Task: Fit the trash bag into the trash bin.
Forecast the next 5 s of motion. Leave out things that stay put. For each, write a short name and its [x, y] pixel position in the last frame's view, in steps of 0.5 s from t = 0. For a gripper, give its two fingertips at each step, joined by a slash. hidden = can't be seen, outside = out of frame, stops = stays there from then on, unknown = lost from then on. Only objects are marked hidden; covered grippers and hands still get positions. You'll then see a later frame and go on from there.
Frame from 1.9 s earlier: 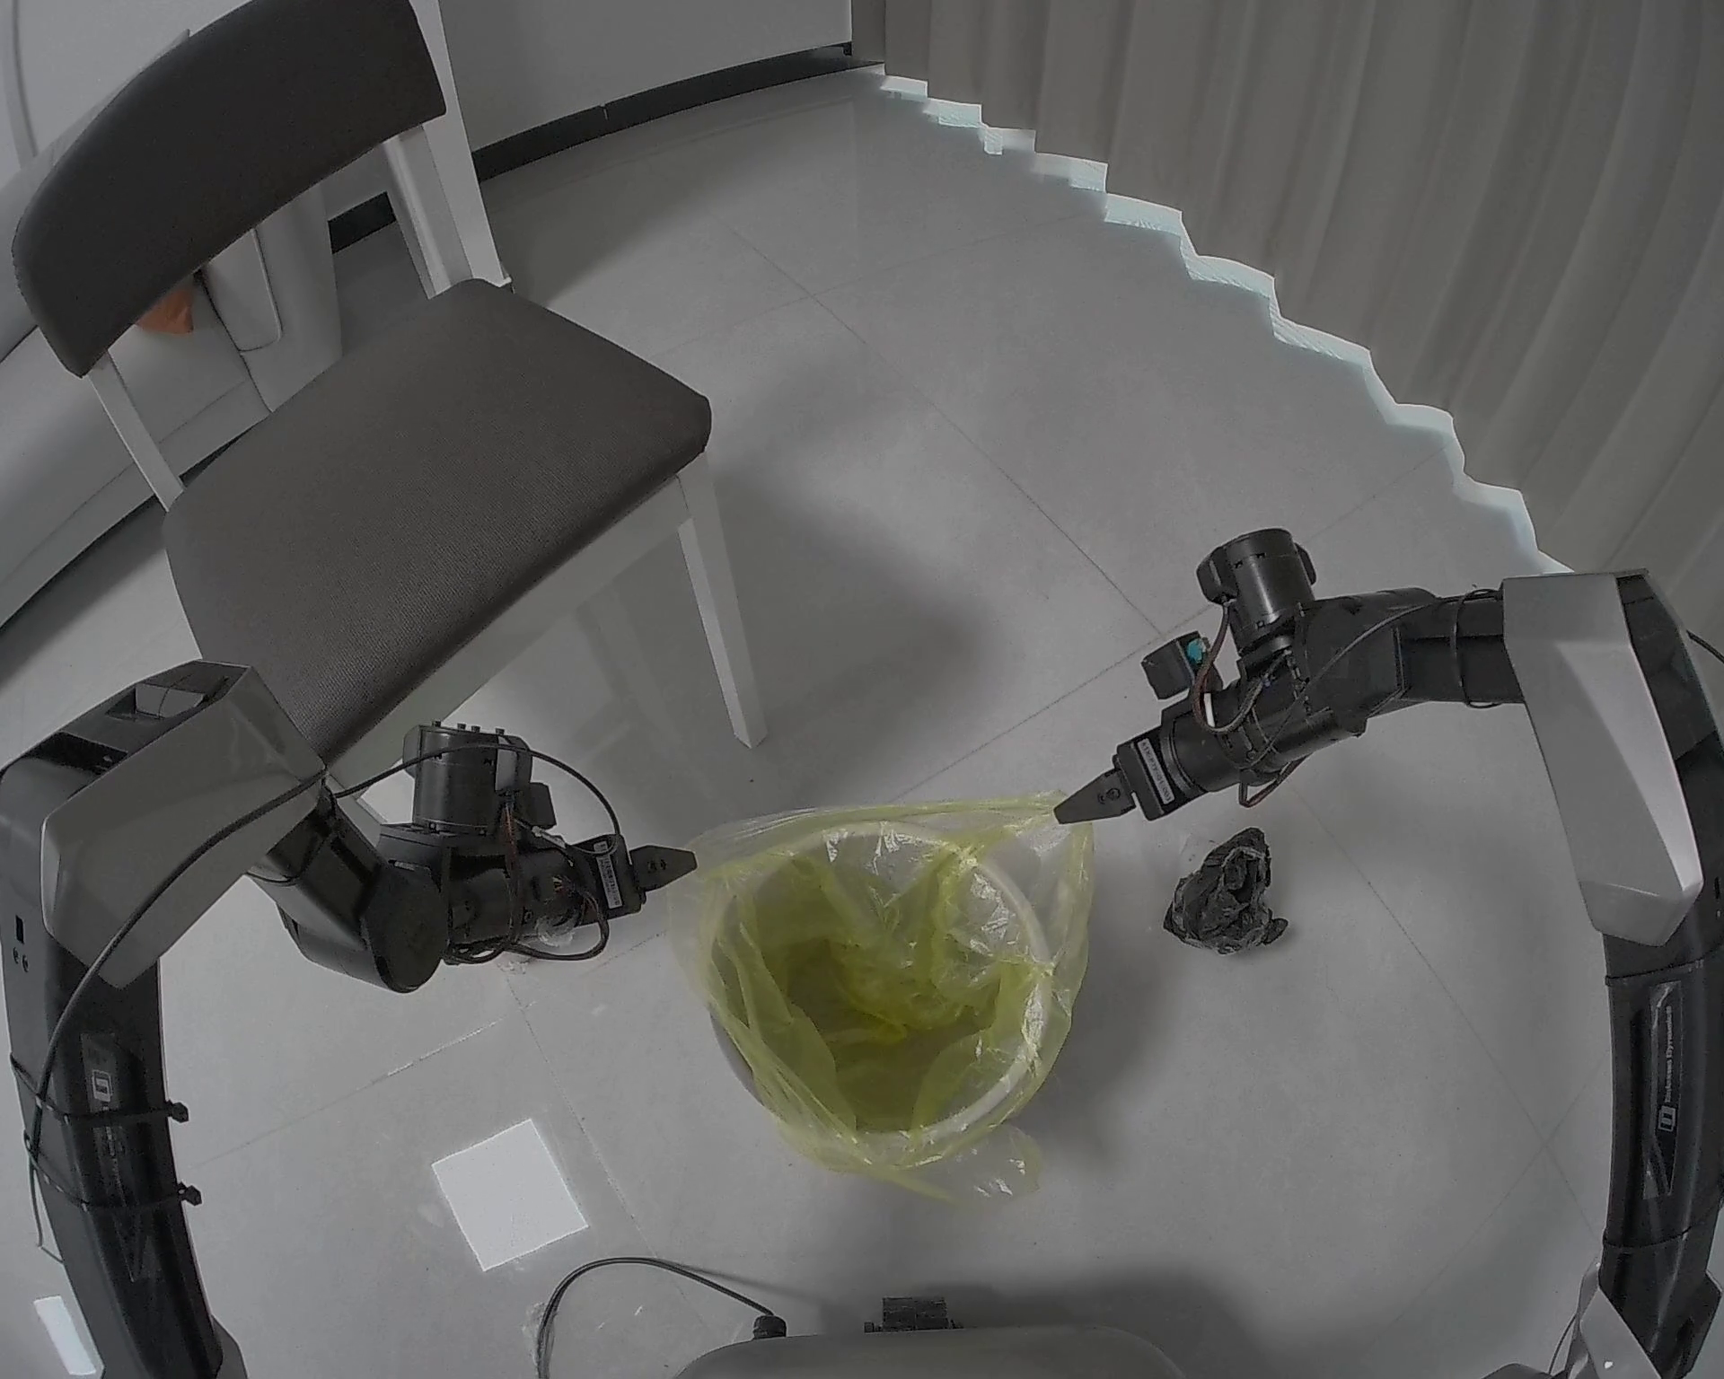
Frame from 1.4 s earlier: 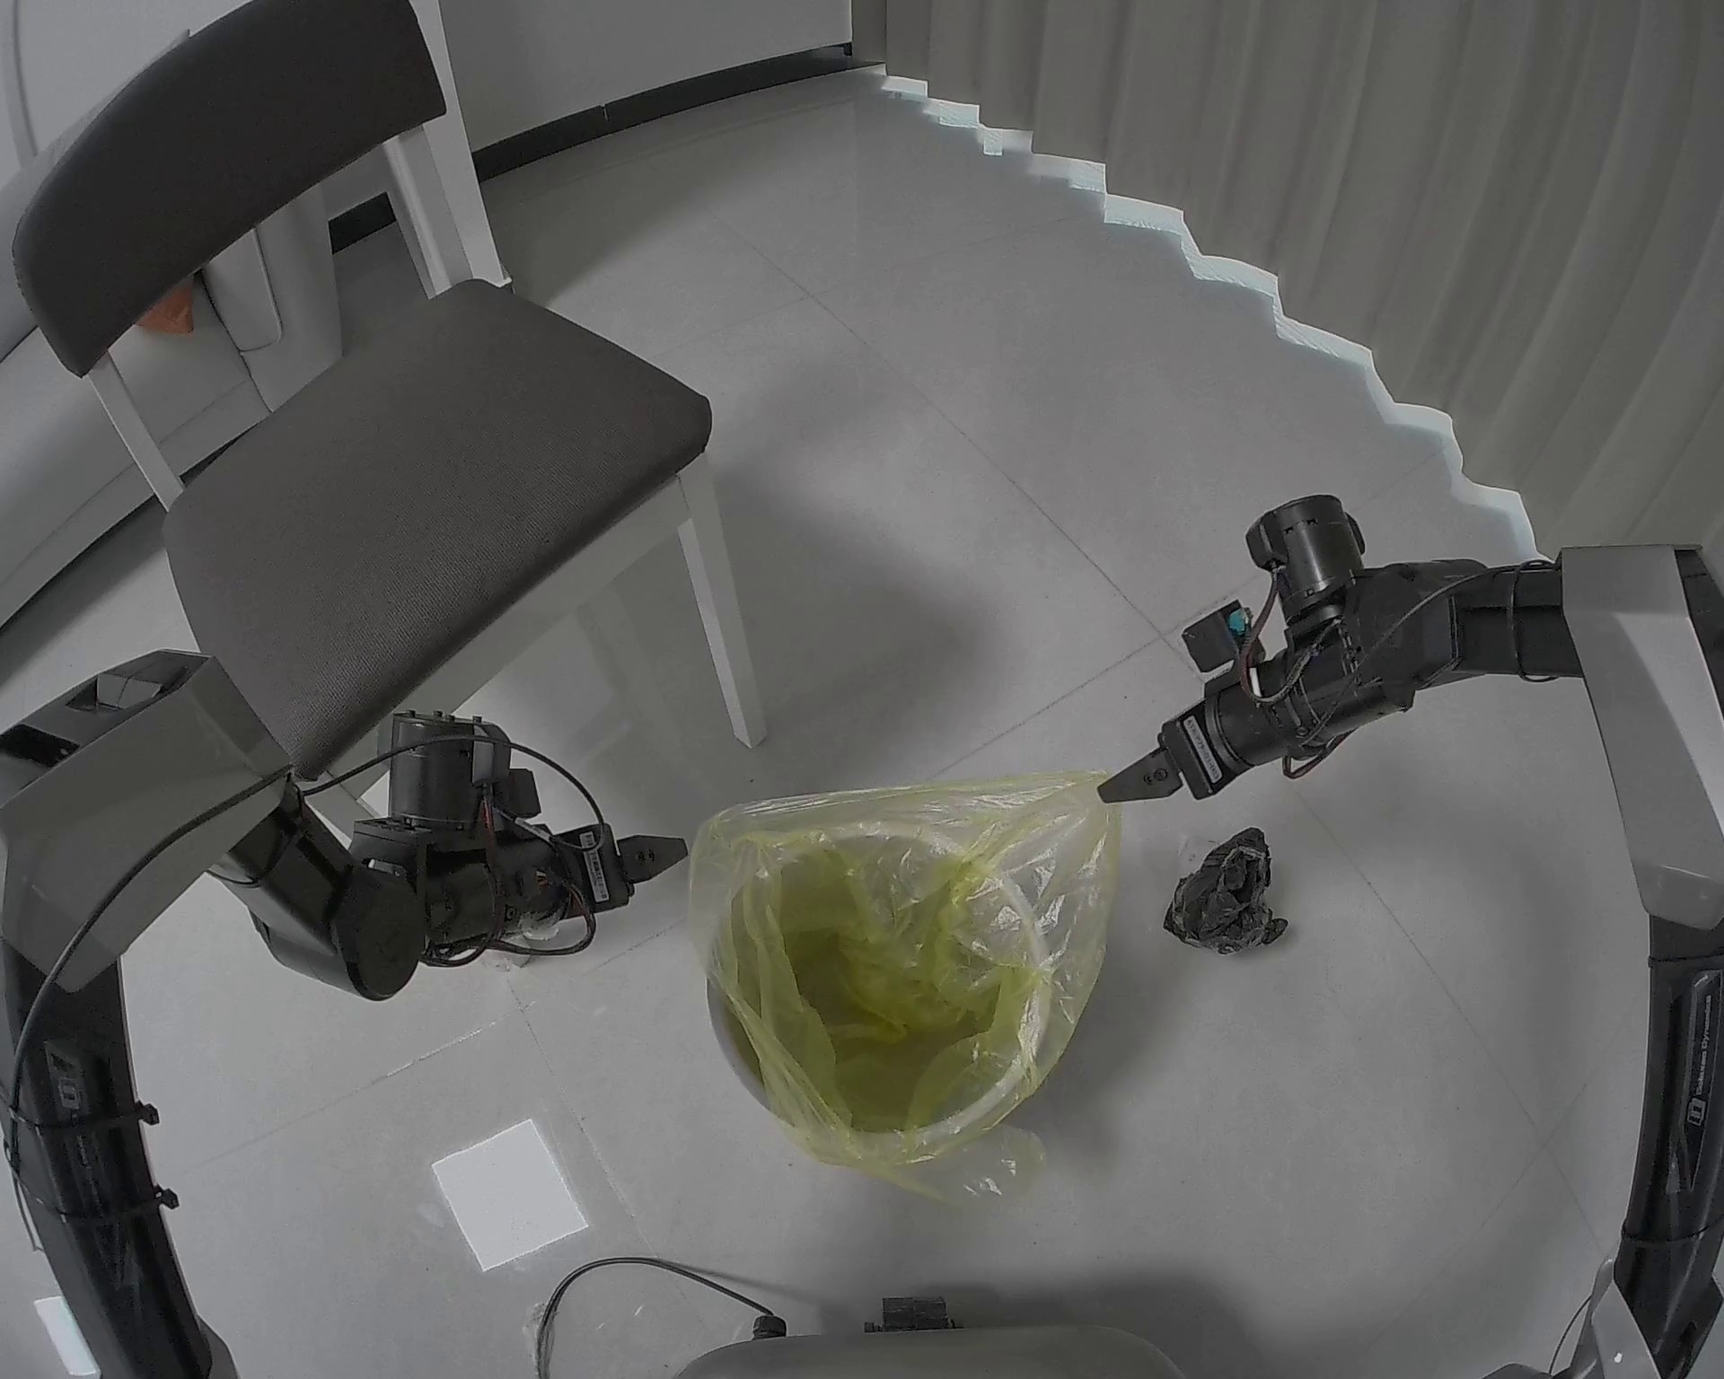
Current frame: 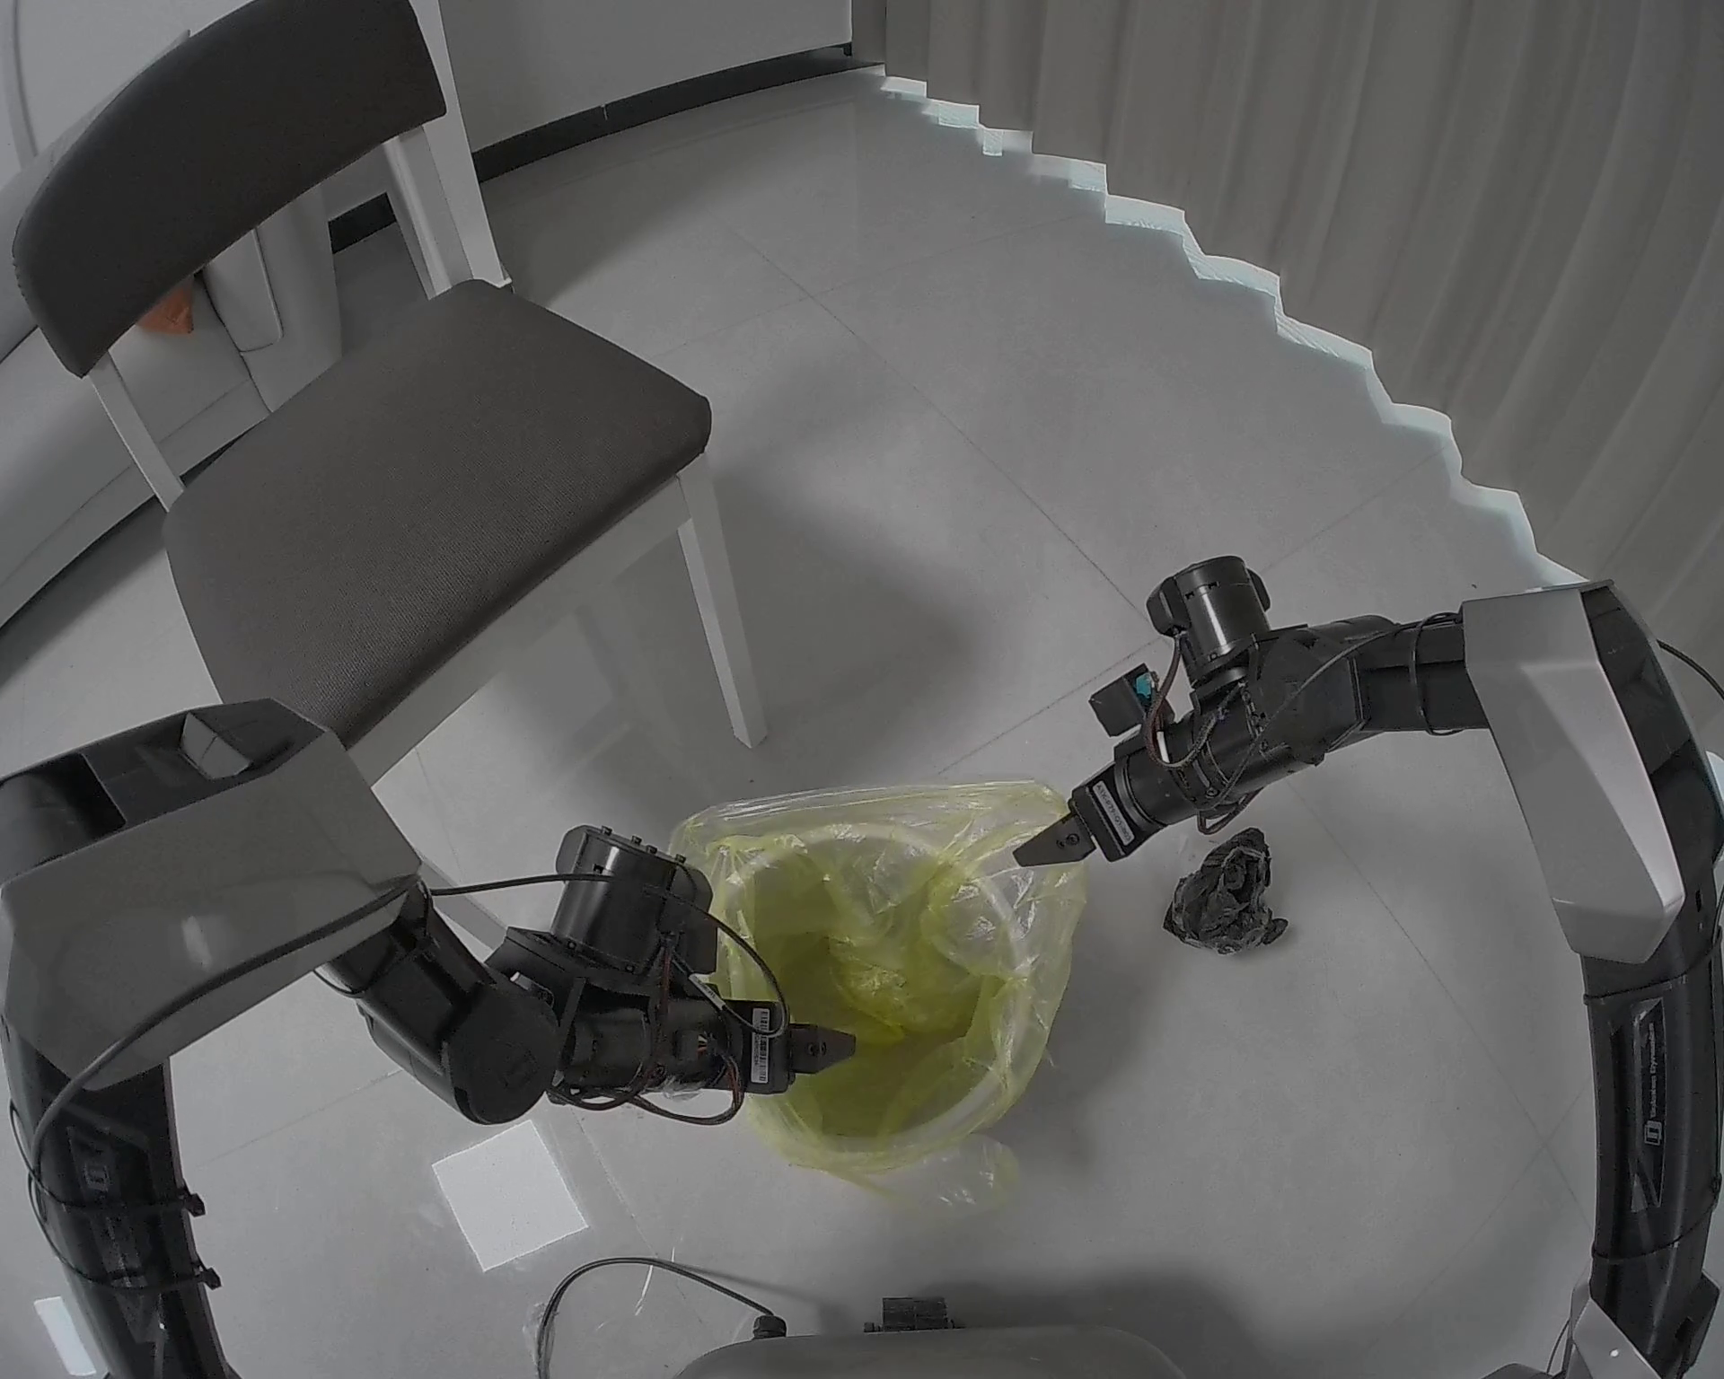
robot's left gripper: [723, 1040]/[849, 1052] [770, 1042]/[776, 1042] [706, 1078]/[712, 1078] [697, 1071]/[703, 1073] [715, 1040]/[721, 1041] [711, 1011]/[717, 1013] [711, 1012]/[718, 1014] [710, 1026]/[716, 1027] [709, 1026]/[715, 1027] [711, 1008]/[717, 1009] [710, 1004]/[716, 1005]
robot's right gripper: [1033, 839]/[1114, 785] [1037, 842]/[1117, 788] [1038, 851]/[1117, 796] [1032, 861]/[1110, 806] [1030, 865]/[1108, 811] [1034, 870]/[1111, 818] [1032, 839]/[1111, 788] [1026, 845]/[1106, 792] [1058, 860]/[1136, 811] [1046, 906]/[1121, 858] [1044, 941]/[1118, 894]

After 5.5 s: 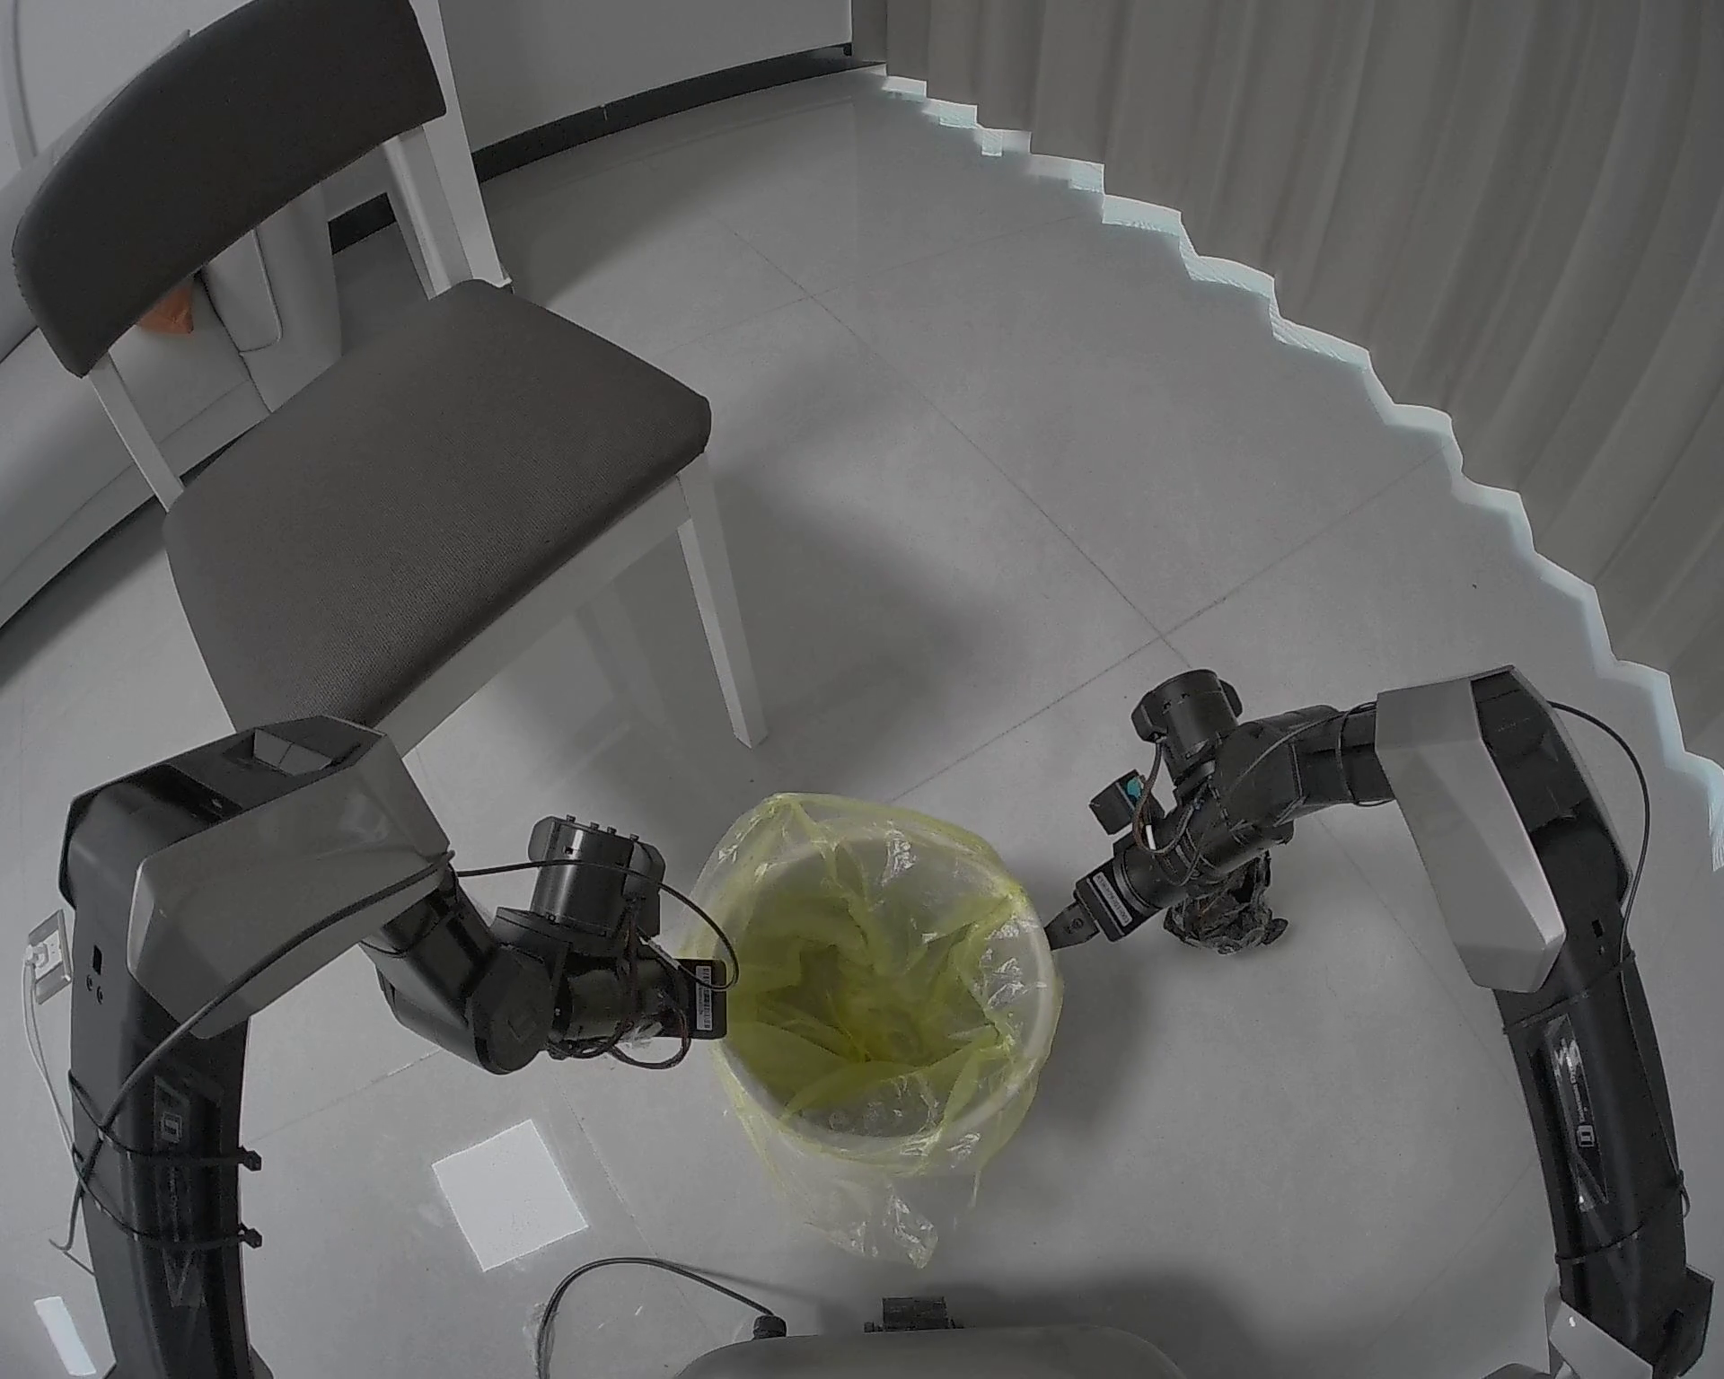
robot's left gripper: [704, 994]/[710, 994] [700, 997]/[706, 997] [701, 1003]/[708, 1003] [621, 1003]/[738, 1008] [586, 1035]/[705, 1048] [550, 1016]/[671, 1027] [541, 1032]/[662, 1043] [569, 1028]/[686, 1045] [570, 1032]/[687, 1044] [552, 1002]/[670, 991] [609, 999]/[726, 988]
robot's right gripper: [1050, 929]/[1125, 882] [1063, 900]/[1138, 852] [1085, 875]/[1161, 828] [1091, 867]/[1168, 821] [1087, 864]/[1164, 817] [1081, 864]/[1158, 815] [1085, 864]/[1163, 814] [1086, 857]/[1163, 805] stops

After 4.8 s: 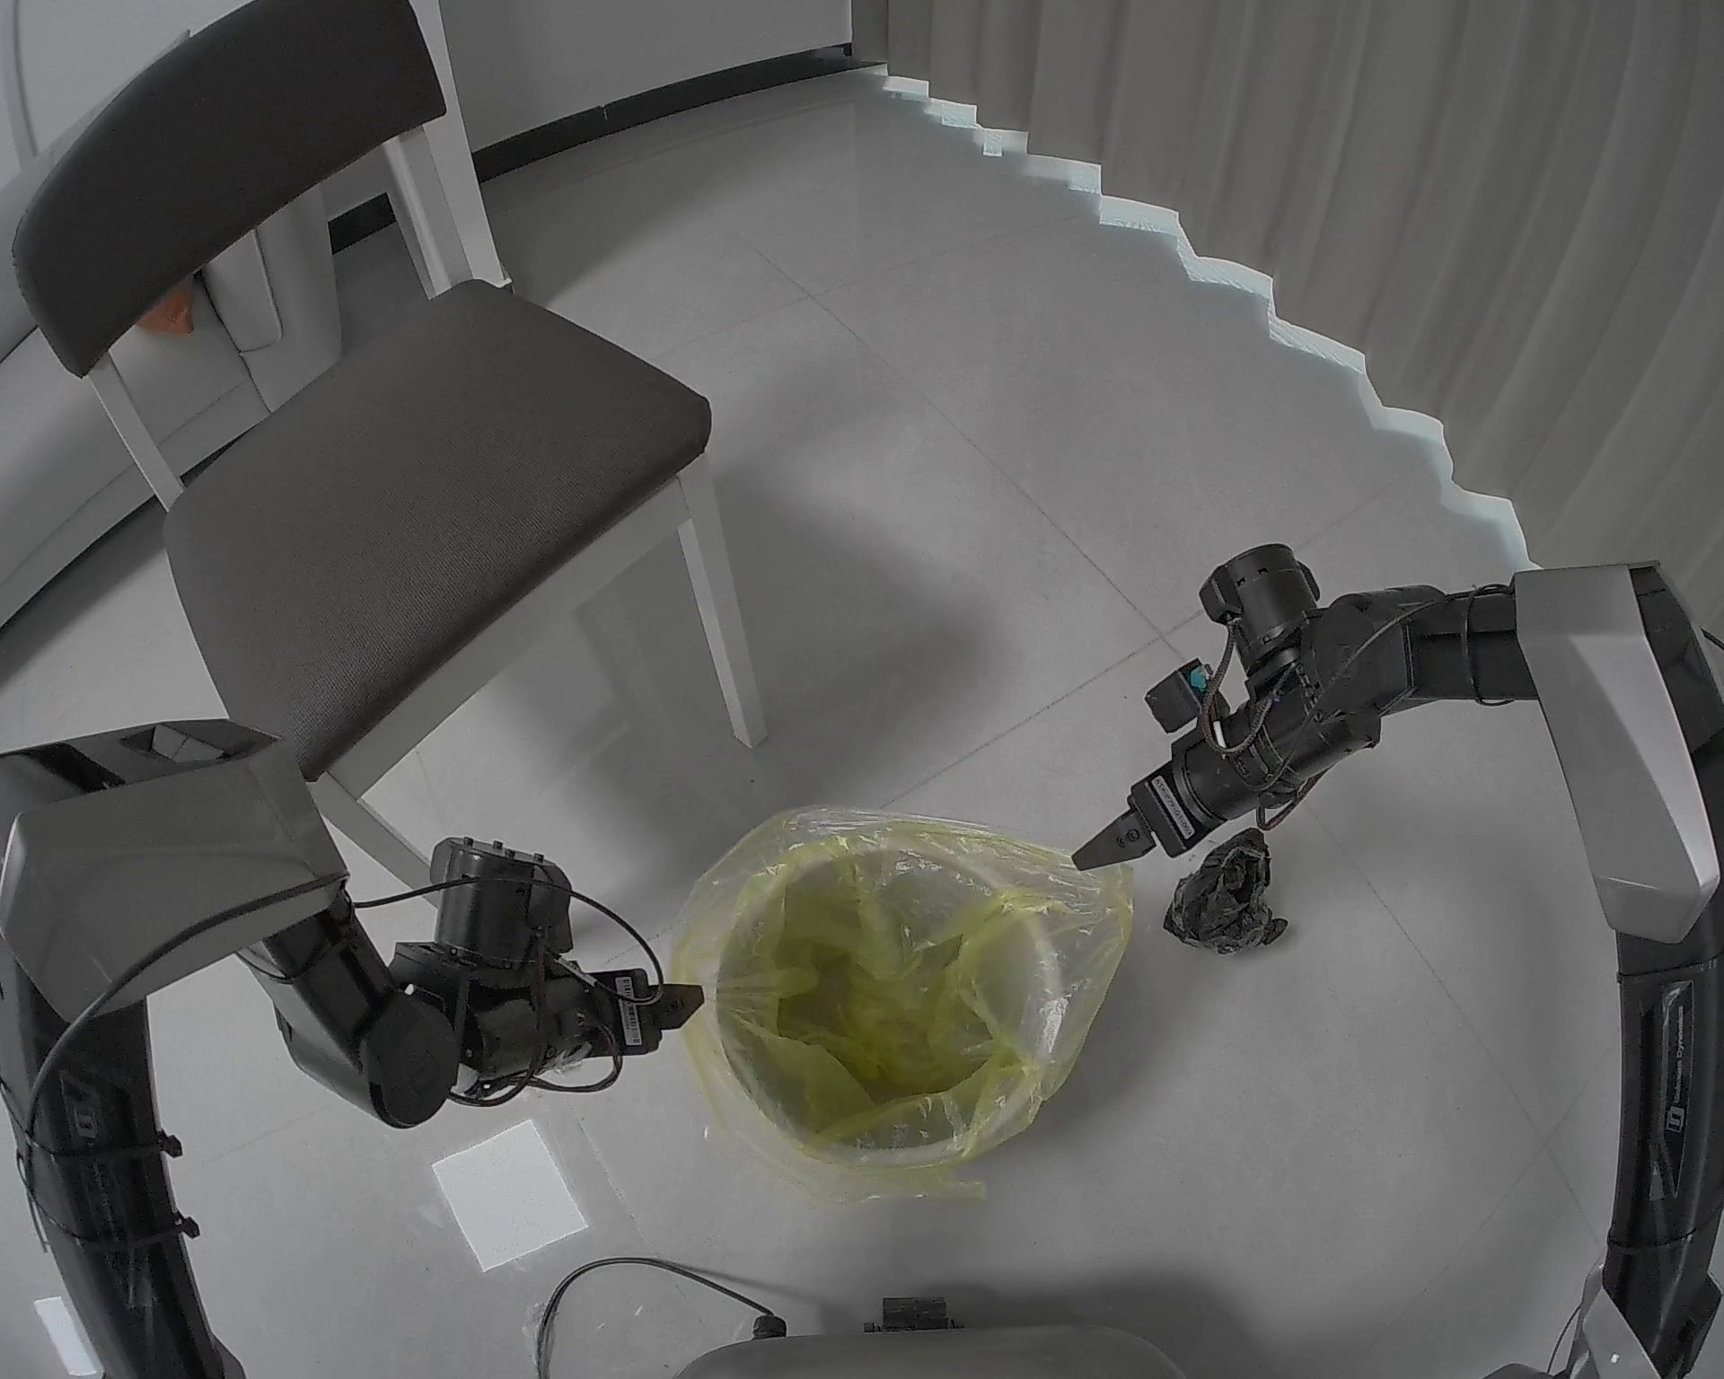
yellow trash bag: [894, 994] [859, 988] [854, 978] [897, 1009] [905, 1018] [905, 1018] [894, 1020] stops
white round trash bin: [889, 1002] [843, 1005] [816, 978] [875, 1014] stops
robot's left gripper: [580, 1005]/[698, 999] [575, 1017]/[691, 1020] [559, 995]/[672, 985] [583, 968]/[698, 951] [588, 971]/[703, 954] [585, 970]/[699, 953] [596, 964]/[709, 954] [609, 971]/[719, 963] [596, 986]/[706, 973] [585, 982]/[690, 946] [575, 948]/[683, 910]
robot's right gripper: [1093, 846]/[1171, 795] [1092, 843]/[1171, 793] [1095, 843]/[1173, 793] [1096, 844]/[1175, 793] [1107, 855]/[1183, 798] [1104, 928]/[1174, 862] [1072, 960]/[1139, 901] [1059, 976]/[1126, 920] [1061, 987]/[1133, 939] [1108, 957]/[1181, 912] [1135, 931]/[1208, 887]

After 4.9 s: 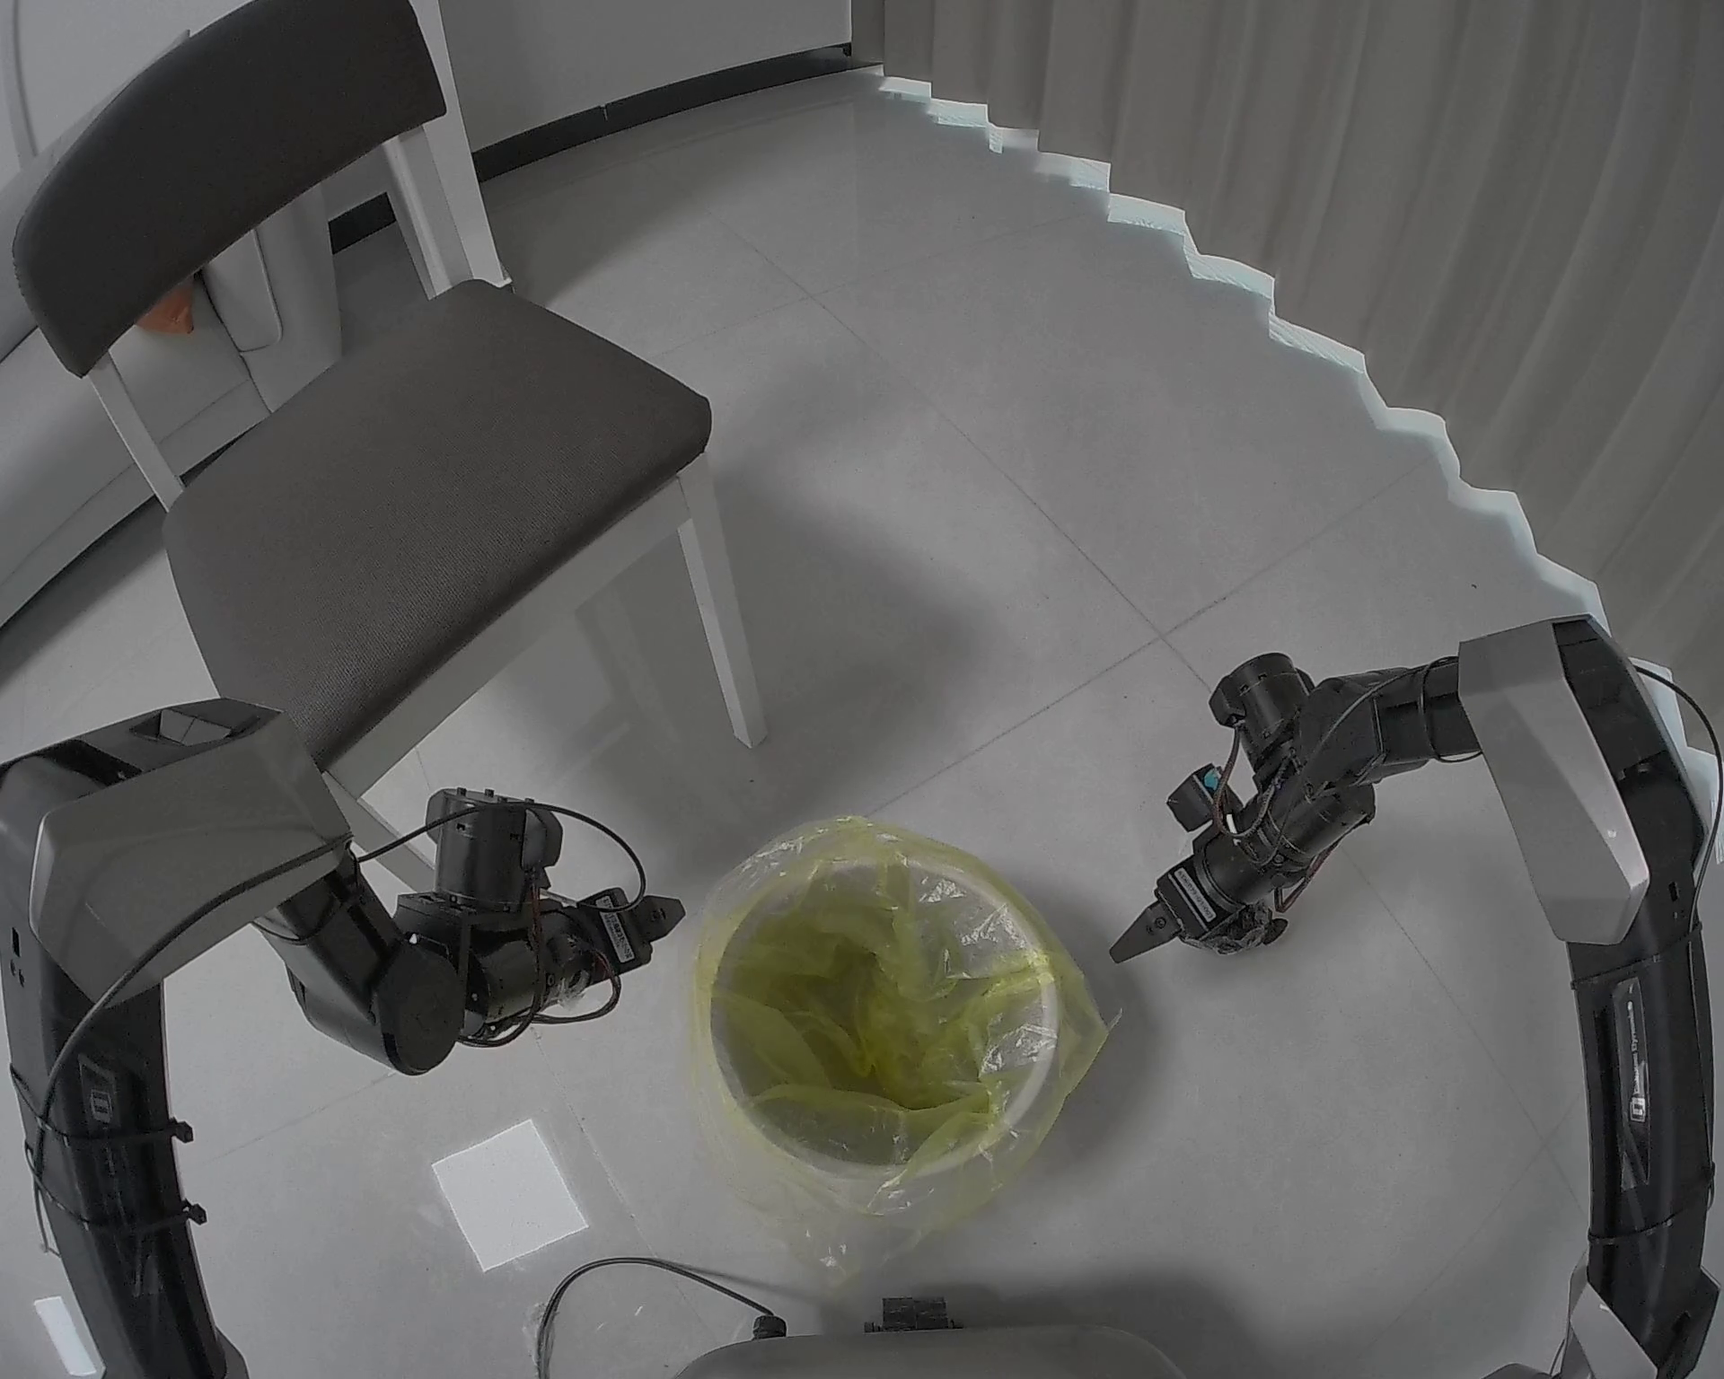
crumpled black plastic bundle: [1226, 897] [1226, 897] [1226, 897] [1226, 897] [1226, 897] [1226, 897] [1223, 905] [1215, 858] [1212, 735] [1112, 654] [975, 846]
robot's left gripper: [575, 955]/[681, 915] [566, 910]/[685, 902] [546, 874]/[674, 886] [538, 856]/[670, 867] [521, 873]/[653, 886] [513, 868]/[648, 882] [510, 863]/[646, 876] [509, 866]/[645, 881] [506, 854]/[644, 870] [490, 844]/[630, 862] [464, 824]/[605, 840]
robot's right gripper: [1129, 941]/[1203, 896] [1185, 893]/[1258, 845] [1271, 889]/[1342, 838] [1252, 874]/[1323, 825] [1222, 867]/[1294, 818] [1209, 884]/[1280, 837] [1205, 922]/[1269, 880] [1236, 888]/[1240, 886] [1254, 714]/[1257, 712] [1180, 630]/[1184, 625] [1041, 803]/[1045, 796]

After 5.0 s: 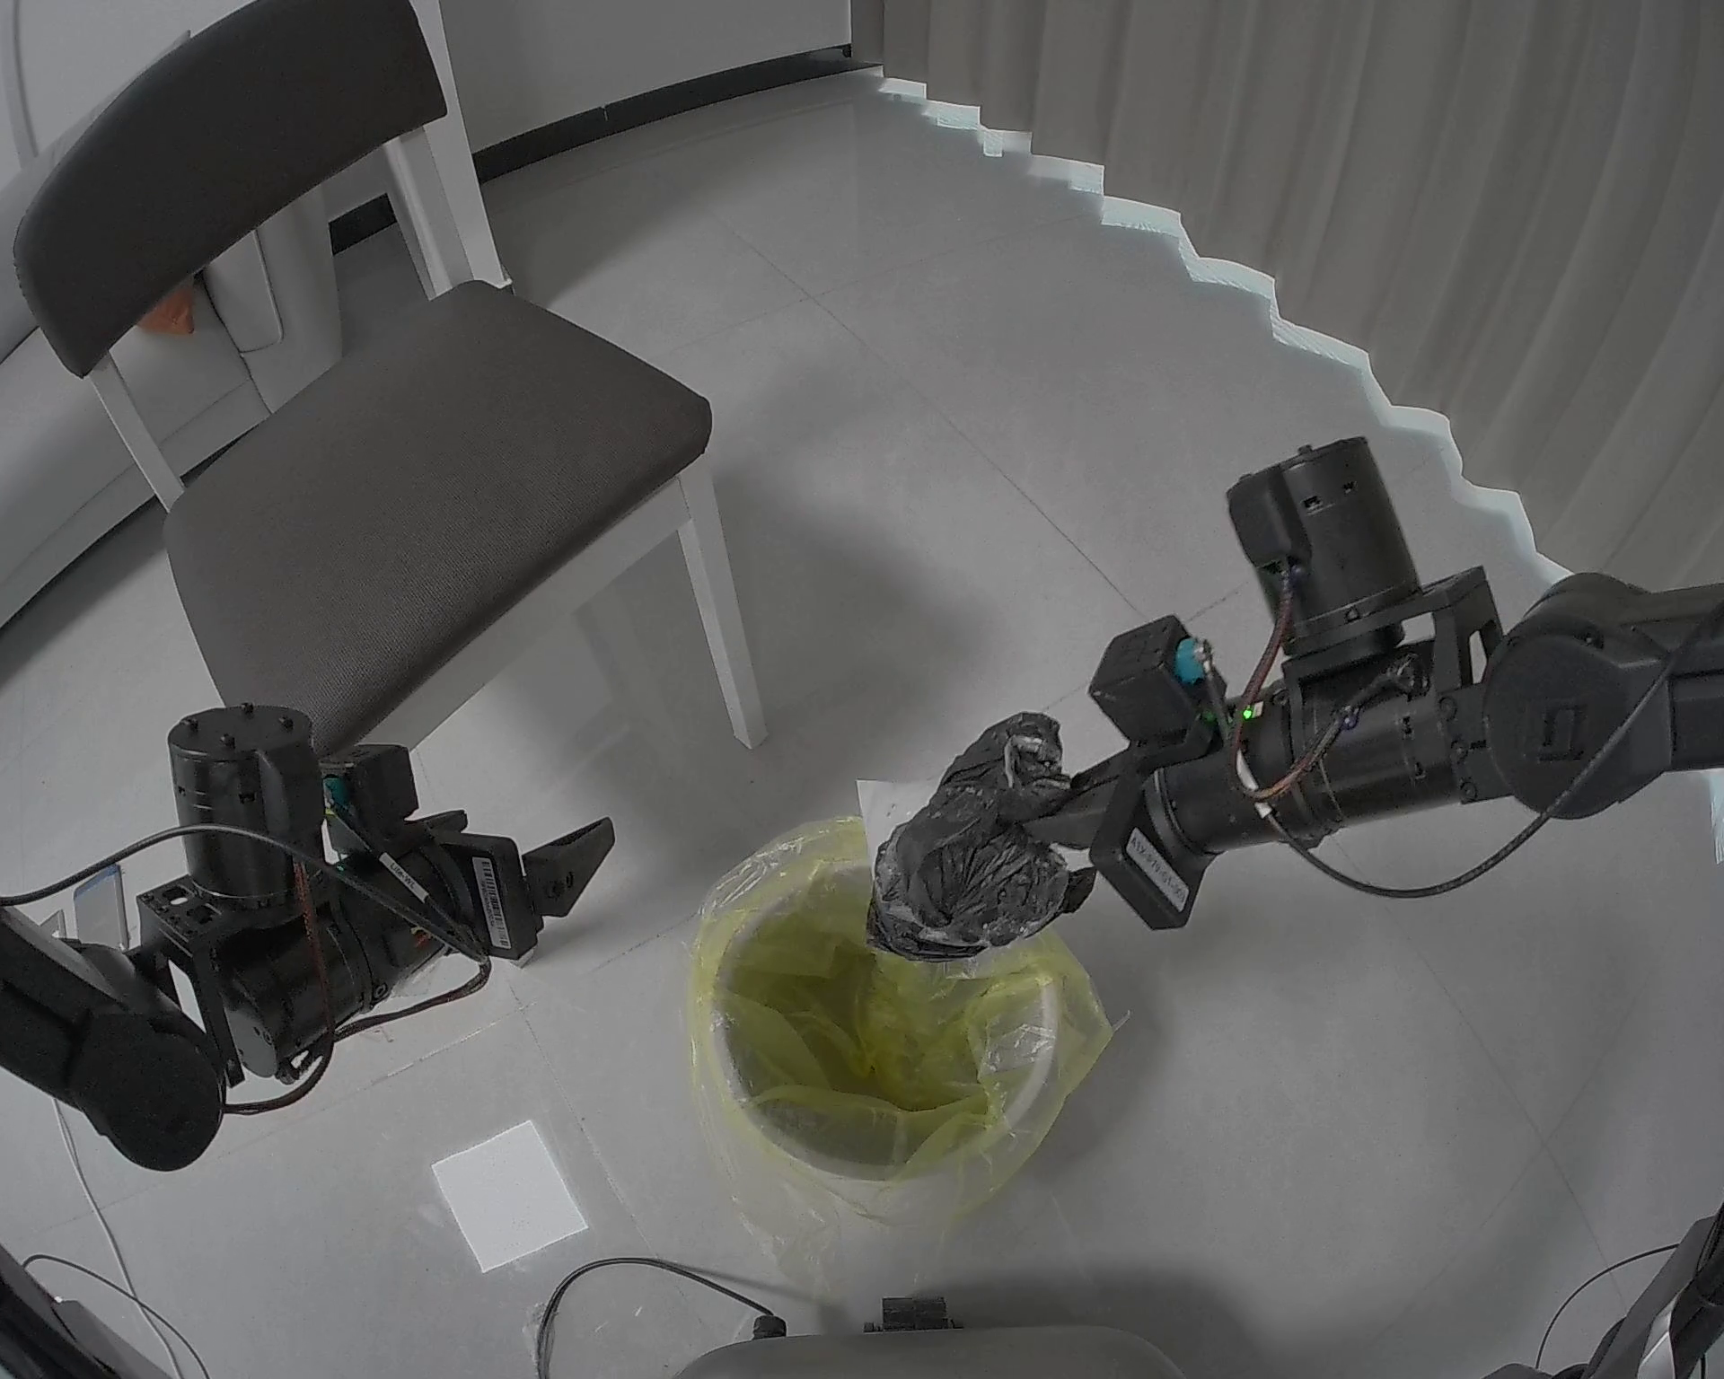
crumpled black plastic bundle: [975, 846] [942, 905] [909, 964] [887, 1001] [881, 1007] [883, 1021] [886, 1029] [889, 1031] [878, 1072] [873, 1085] [873, 1085]
robot's left gripper: [464, 824]/[605, 840] [440, 823]/[582, 840] [436, 818]/[577, 834] [420, 826]/[560, 842] [408, 830]/[547, 845] [408, 828]/[547, 844] [407, 825]/[547, 840] [407, 821]/[546, 836] [403, 820]/[542, 833] [404, 836]/[542, 851] [485, 844]/[618, 876]
robot's right gripper: [1041, 803]/[1045, 796] [976, 905]/[980, 898] [930, 990]/[934, 983] [919, 967]/[923, 962] [903, 978]/[906, 972] [906, 998]/[909, 993] [910, 1005]/[913, 1000] [917, 1004]/[921, 1000] [883, 1034]/[949, 942] [877, 1011]/[946, 917] [893, 967]/[965, 867]

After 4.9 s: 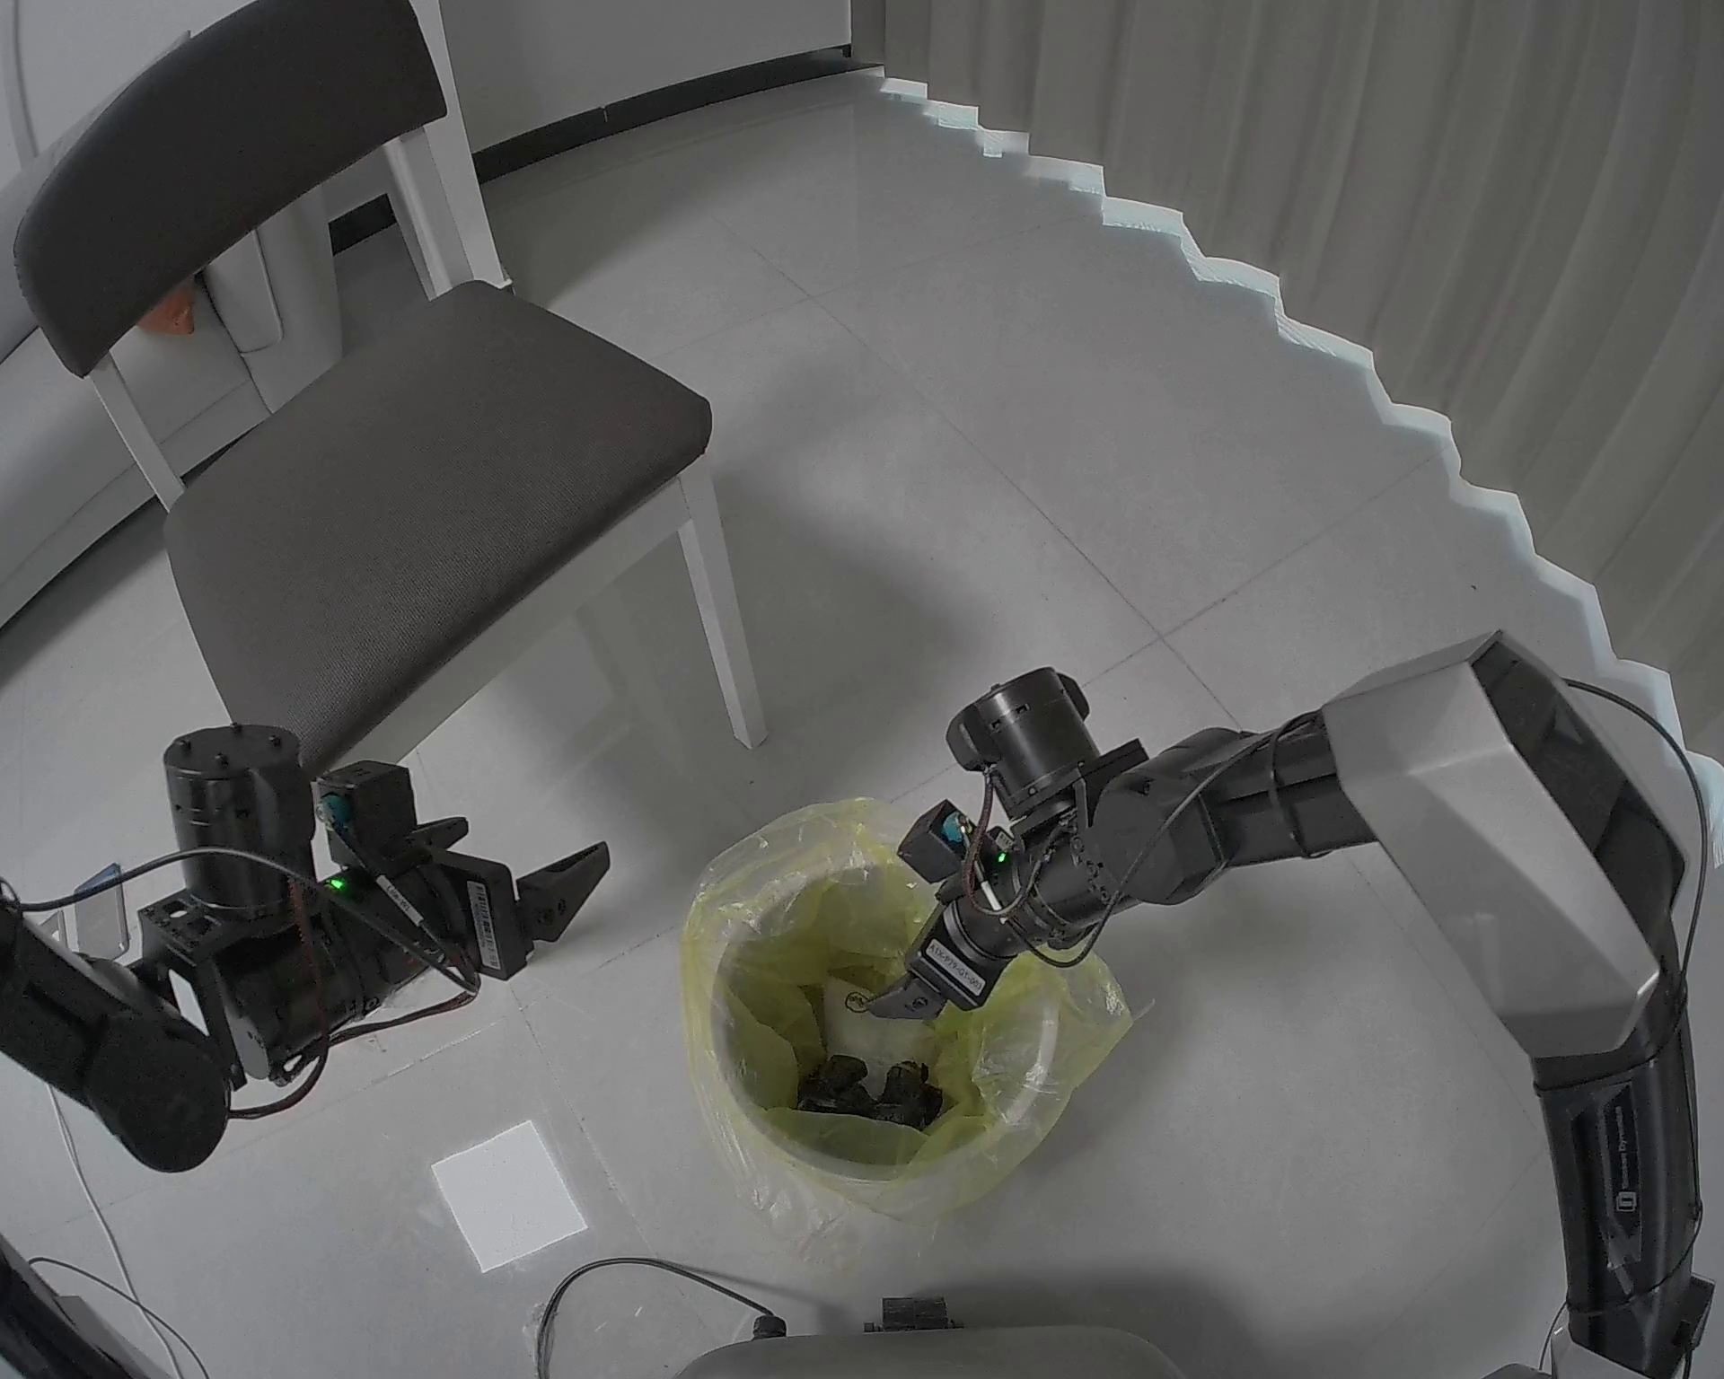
robot's left gripper: [467, 833]/[602, 865] [554, 868]/[676, 897] [606, 860]/[716, 880] [617, 892]/[721, 909] [650, 922]/[750, 936] [645, 913]/[748, 928] [595, 915]/[701, 909] [550, 861]/[660, 852] [401, 759]/[515, 762] [253, 714]/[373, 706] [237, 834]/[356, 821]
robot's right gripper: [882, 981]/[953, 882] [966, 899]/[1045, 795] [1074, 826]/[1156, 722] [1111, 800]/[1194, 698] [1132, 790]/[1215, 691] [1133, 794]/[1215, 694] [1154, 820]/[1234, 725] [1197, 829]/[1281, 748] [1337, 787]/[1436, 741] [1544, 746]/[1636, 724] [1620, 742]/[1702, 723]

